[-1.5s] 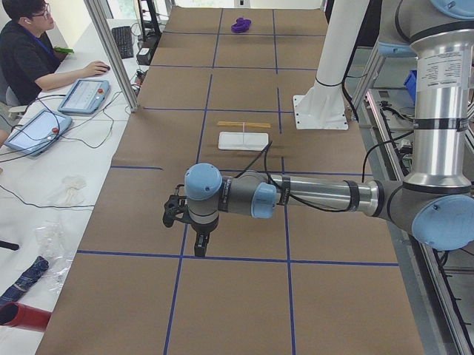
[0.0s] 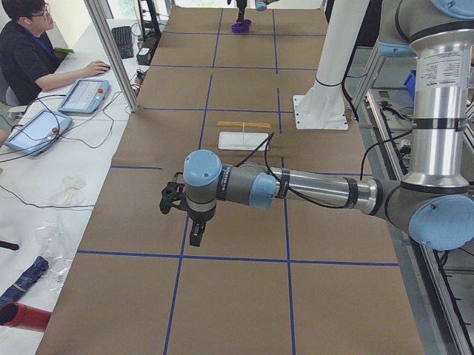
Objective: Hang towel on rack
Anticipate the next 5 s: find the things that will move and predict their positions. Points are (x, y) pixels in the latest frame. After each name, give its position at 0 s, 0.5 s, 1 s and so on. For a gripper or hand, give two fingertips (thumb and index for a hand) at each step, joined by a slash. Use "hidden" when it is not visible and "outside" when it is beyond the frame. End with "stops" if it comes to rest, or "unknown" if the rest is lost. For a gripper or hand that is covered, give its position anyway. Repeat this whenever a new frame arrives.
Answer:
purple towel: (241, 25) (240, 25) (239, 25) (230, 27) (217, 30) (211, 33) (213, 37) (216, 42) (220, 48) (225, 53) (226, 57)
human hand on the right: (102, 64)/(110, 67) (102, 64)/(110, 67) (102, 64)/(110, 67) (102, 64)/(110, 67) (102, 64)/(110, 67) (102, 64)/(110, 67) (102, 64)/(110, 67) (90, 63)/(97, 66) (67, 61)/(73, 66) (44, 60)/(49, 65) (43, 54)/(48, 58)
human hand on the left: (61, 52)/(67, 54) (61, 52)/(67, 54) (61, 52)/(67, 54) (61, 52)/(67, 54) (61, 52)/(67, 54) (61, 52)/(67, 54) (61, 52)/(67, 54) (55, 49)/(62, 50) (44, 44)/(52, 44) (34, 40)/(42, 37) (45, 44)/(52, 46)
robot's left gripper: (197, 241)/(205, 215) (197, 241)/(204, 215) (197, 239)/(204, 214) (190, 226)/(199, 202) (160, 180)/(171, 158) (167, 137)/(170, 116) (197, 107)/(195, 87) (215, 93)/(208, 74) (224, 79)/(214, 63) (228, 69)/(217, 54) (229, 65)/(220, 53)
robot's right gripper: (243, 31)/(245, 25) (244, 33)/(245, 28) (242, 31)/(242, 31) (229, 15)/(229, 15) (211, 12)/(211, 12) (205, 10)/(205, 10) (206, 19)/(206, 19) (214, 22)/(214, 22) (221, 32)/(221, 32) stops

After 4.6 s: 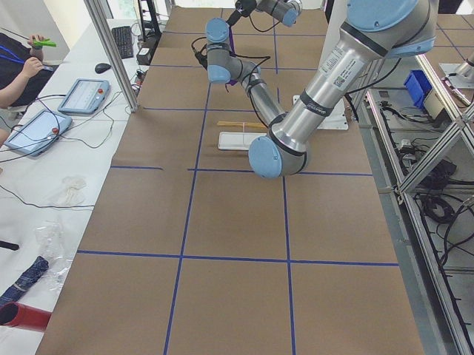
purple towel: (226, 55) (226, 57) (226, 63) (225, 69) (225, 72) (226, 67) (227, 65) (233, 76) (239, 86) (239, 97) (237, 108)
human hand on the right: (38, 59)/(43, 65) (45, 52)/(50, 56) (49, 53)/(54, 57) (53, 56)/(57, 60) stops
human hand on the left: (31, 38)/(39, 35) (50, 46)/(57, 49) (54, 49)/(60, 51) (56, 51)/(61, 50) stops
robot's left gripper: (229, 67)/(218, 54) (228, 63)/(221, 53) (227, 57)/(227, 56) (226, 56)/(226, 56) (225, 56)/(225, 56) (226, 54)/(226, 54) (228, 46)/(228, 46) (232, 50)/(232, 50) (238, 67)/(238, 67) (243, 80)/(243, 80) (237, 104)/(237, 104)
robot's right gripper: (222, 33)/(222, 33) (222, 33)/(222, 33) (222, 33)/(222, 34) (224, 31)/(223, 34) (229, 27)/(225, 33) (229, 27)/(224, 31) (223, 23)/(219, 24) (216, 16)/(215, 12) (224, 17)/(222, 8) (232, 12)/(229, 3) (232, 11)/(229, 3)

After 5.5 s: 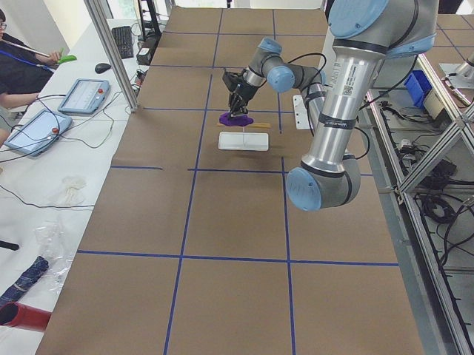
robot's left gripper: (229, 120)/(229, 119) (225, 128)/(225, 128) (225, 131)/(224, 130) (224, 133)/(220, 123) (214, 133)/(213, 120) (194, 140)/(198, 127) (176, 178)/(185, 161) (186, 223)/(195, 201) (196, 241)/(202, 215) (197, 258)/(204, 231) (198, 259)/(204, 232)

